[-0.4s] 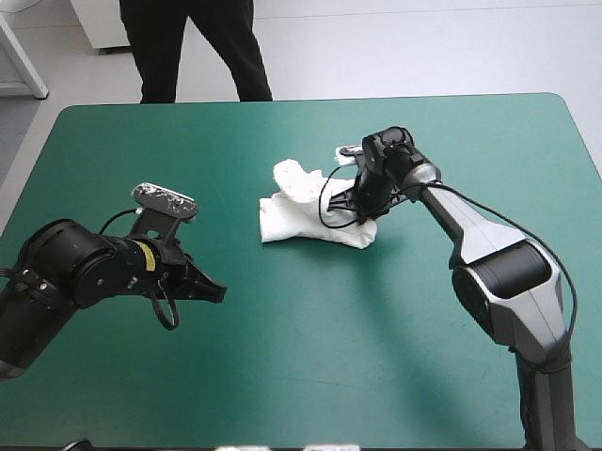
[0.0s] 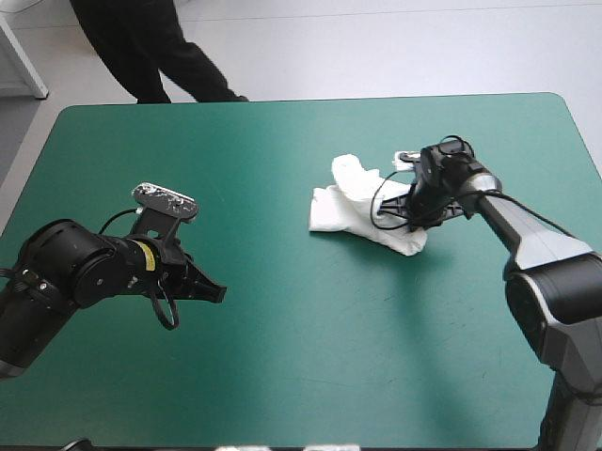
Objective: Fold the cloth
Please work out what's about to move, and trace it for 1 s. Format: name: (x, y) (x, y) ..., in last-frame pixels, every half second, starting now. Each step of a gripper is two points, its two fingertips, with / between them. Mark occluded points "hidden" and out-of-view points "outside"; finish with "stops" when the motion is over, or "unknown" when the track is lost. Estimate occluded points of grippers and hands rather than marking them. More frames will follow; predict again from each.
white cloth: (369, 208) (473, 233) (524, 249)
right gripper: (379, 211)/(382, 204) (483, 240)/(489, 232) (540, 254)/(544, 246)

